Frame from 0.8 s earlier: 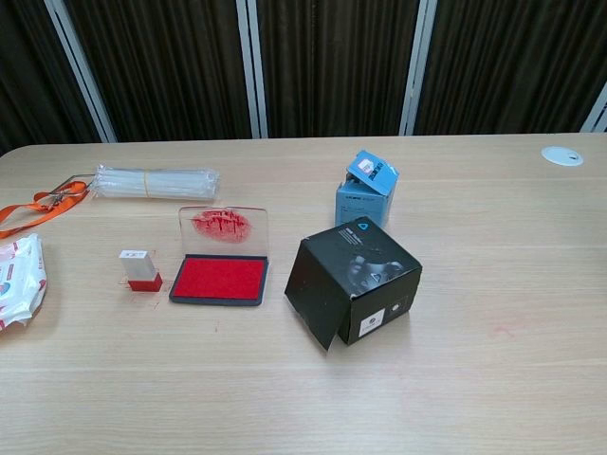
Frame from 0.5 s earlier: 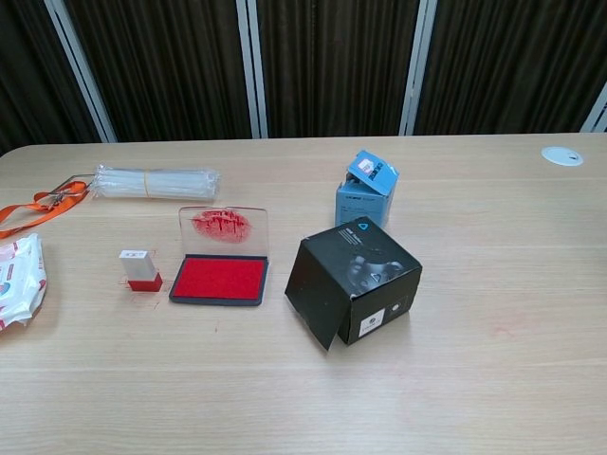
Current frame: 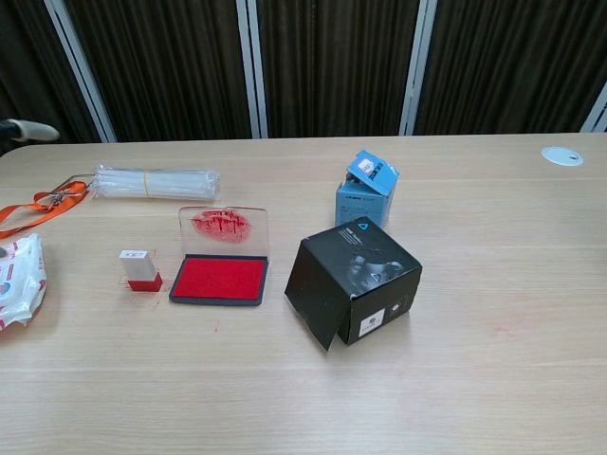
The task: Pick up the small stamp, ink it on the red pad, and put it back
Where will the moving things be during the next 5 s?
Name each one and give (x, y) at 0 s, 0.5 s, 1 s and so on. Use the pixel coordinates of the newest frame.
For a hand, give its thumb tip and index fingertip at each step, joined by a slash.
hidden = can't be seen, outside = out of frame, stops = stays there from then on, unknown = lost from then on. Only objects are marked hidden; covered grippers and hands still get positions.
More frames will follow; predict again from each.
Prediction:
small white and red stamp: (140, 271) (140, 271) (140, 271) (140, 271) (140, 271) (148, 259) (179, 244) (210, 253) (214, 262) (214, 262) (184, 239)
five-fingered robot hand: (5, 252)/(57, 135) (77, 260)/(113, 195) (121, 265)/(144, 232) (131, 266)/(148, 244) (134, 266)/(147, 250) (145, 254)/(155, 242) (178, 238)/(186, 226) (210, 248)/(217, 236) (216, 258)/(222, 246) (218, 260)/(224, 247) (188, 235)/(193, 222)

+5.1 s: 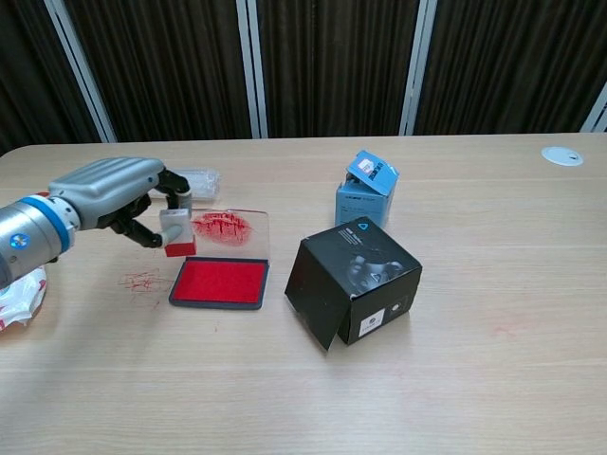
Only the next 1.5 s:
small white and red stamp: (177, 233) (133, 257) (136, 269) (136, 269)
five-fingered robot hand: (180, 228)/(186, 216) (135, 252)/(141, 241) (135, 277)/(145, 254) (126, 282)/(152, 225)

